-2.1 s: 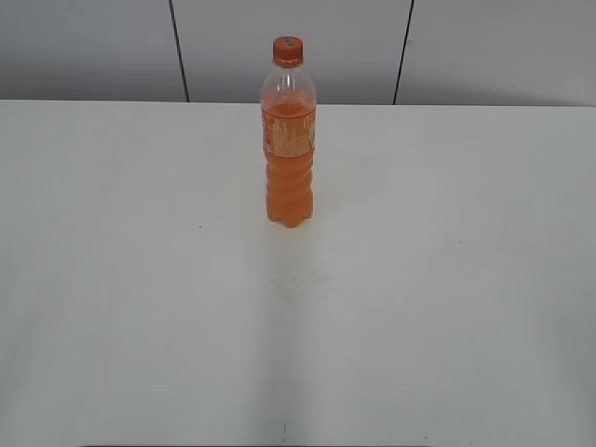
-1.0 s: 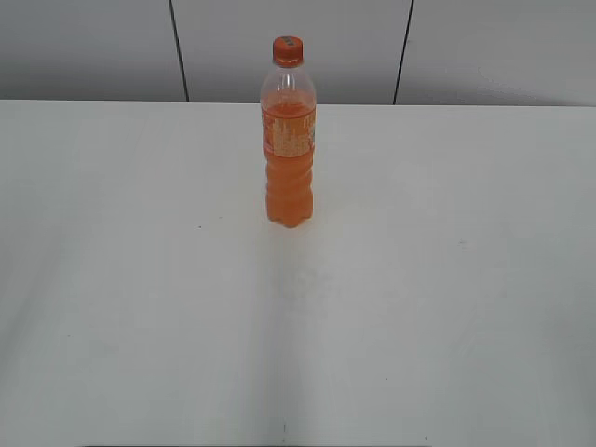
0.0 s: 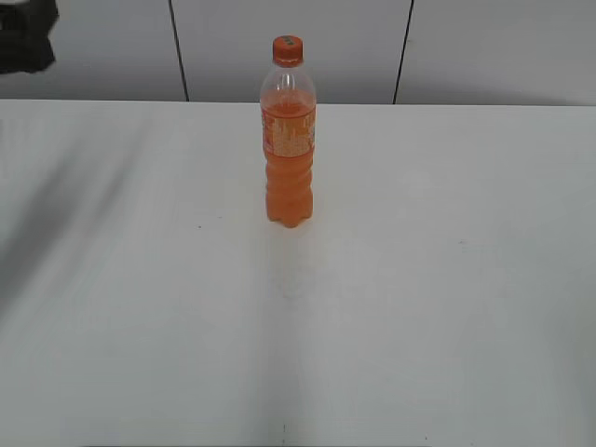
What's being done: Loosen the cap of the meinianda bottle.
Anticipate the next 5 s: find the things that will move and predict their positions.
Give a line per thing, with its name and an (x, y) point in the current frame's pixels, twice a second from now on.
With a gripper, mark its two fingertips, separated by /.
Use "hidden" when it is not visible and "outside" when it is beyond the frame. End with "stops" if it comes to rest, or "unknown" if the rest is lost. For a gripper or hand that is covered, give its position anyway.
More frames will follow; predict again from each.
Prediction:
orange soda bottle: (289, 138) (289, 138) (289, 138) (289, 138) (289, 138) (289, 138) (288, 137) (295, 143) (313, 161) (319, 178) (325, 194)
robot's left gripper: outside/(52, 4) (128, 132)/(161, 147) (212, 172)/(241, 194) (263, 152)/(291, 175) (293, 132)/(322, 155) (286, 144)/(315, 165) (289, 152)/(315, 170) (294, 153)/(314, 168) (318, 173)/(331, 197) (334, 201)/(344, 226) (334, 225)/(344, 250)

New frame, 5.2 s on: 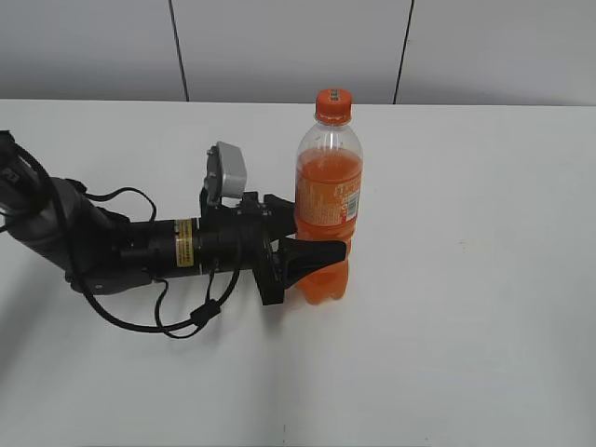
robot's right gripper: outside outside outside outside outside (594, 93)/outside (455, 66)/(516, 70) (338, 111)/(396, 106) (317, 119)/(377, 109) (312, 113)/(371, 102) (308, 119)/(363, 107)

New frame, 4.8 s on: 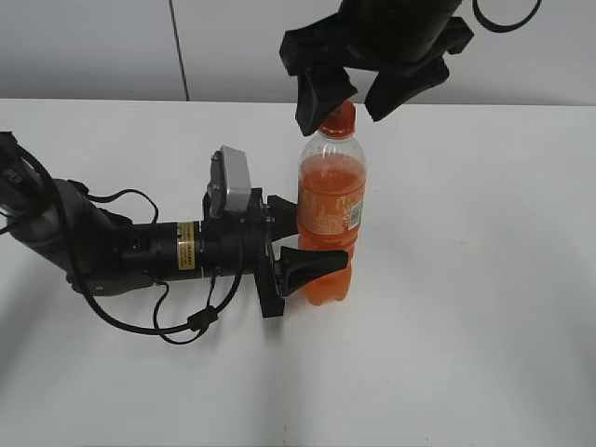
robot's right gripper: (308, 125)/(366, 113) (321, 127)/(365, 117) (312, 119)/(356, 111) (313, 119)/(354, 111) (321, 121)/(348, 115) (330, 134)/(347, 119) (341, 141)/(336, 116) (348, 142)/(331, 117) (347, 150)/(327, 104) (314, 92)/(341, 53) (310, 126)/(361, 113)

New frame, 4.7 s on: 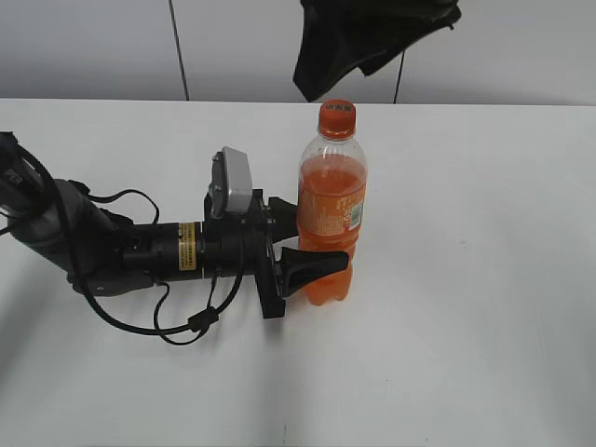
robot's right gripper: (310, 88)/(358, 69) (308, 134)/(358, 120) (316, 126)/(356, 113) (331, 126)/(355, 117) (340, 135)/(347, 113) (345, 140)/(331, 115) (348, 139)/(327, 116) (350, 148)/(325, 108) (336, 115)/(355, 68) (323, 100)/(382, 89) (305, 102)/(363, 94)

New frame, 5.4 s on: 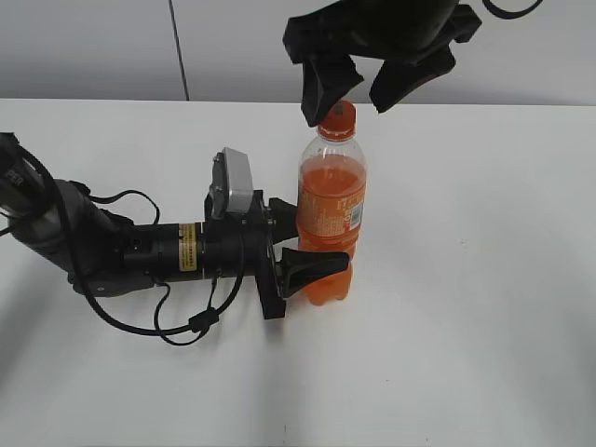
robot's right gripper: (314, 117)/(371, 105) (318, 123)/(367, 111) (329, 127)/(352, 116) (339, 137)/(341, 114) (349, 139)/(334, 115) (344, 140)/(327, 116) (341, 146)/(328, 99) (329, 79)/(368, 53) (312, 103)/(361, 91) (313, 120)/(360, 105) (310, 115)/(357, 101)

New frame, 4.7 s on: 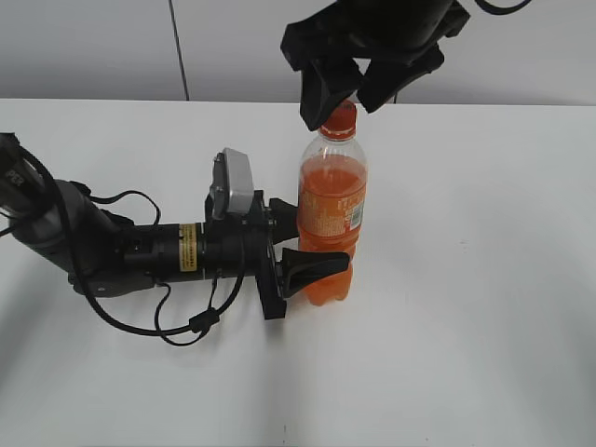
robot's right gripper: (313, 119)/(360, 105) (310, 115)/(357, 101) (313, 119)/(359, 104) (319, 127)/(356, 115) (329, 131)/(345, 115) (344, 128)/(338, 103) (347, 127)/(329, 104) (351, 124)/(325, 105) (341, 125)/(314, 91) (332, 105)/(318, 62) (316, 73)/(354, 57)

